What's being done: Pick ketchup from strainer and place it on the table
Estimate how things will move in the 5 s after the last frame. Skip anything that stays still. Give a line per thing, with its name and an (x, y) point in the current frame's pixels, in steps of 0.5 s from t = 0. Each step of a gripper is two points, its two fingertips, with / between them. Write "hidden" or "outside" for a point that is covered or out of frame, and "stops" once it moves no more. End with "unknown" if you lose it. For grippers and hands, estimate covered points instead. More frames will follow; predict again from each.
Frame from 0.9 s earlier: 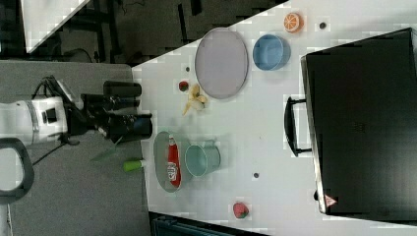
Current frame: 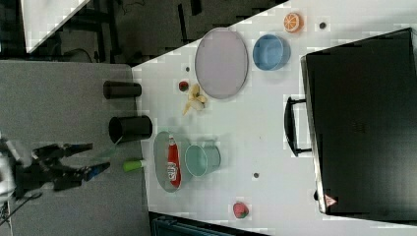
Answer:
red ketchup bottle: (173, 163) (173, 163) (173, 163) (173, 163) (173, 163) (173, 162) (165, 157) (139, 150) (162, 137) (211, 120) (254, 127)
black robot gripper: (93, 146)/(109, 165) (117, 159)/(128, 168) (139, 169)/(144, 170) (151, 168)/(156, 169) (164, 167)/(168, 169) (174, 167)/(177, 168) (167, 165)/(171, 166) (144, 159)/(148, 160) (168, 147)/(172, 147) (218, 132)/(222, 131) (257, 143)/(261, 142)

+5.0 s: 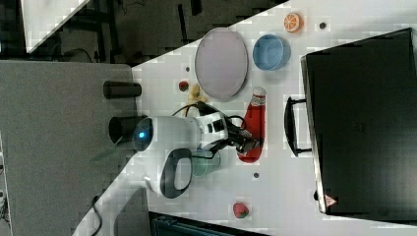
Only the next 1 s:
black robot gripper: (257, 143)/(261, 141) (250, 144)/(256, 143) (242, 145)/(250, 144)

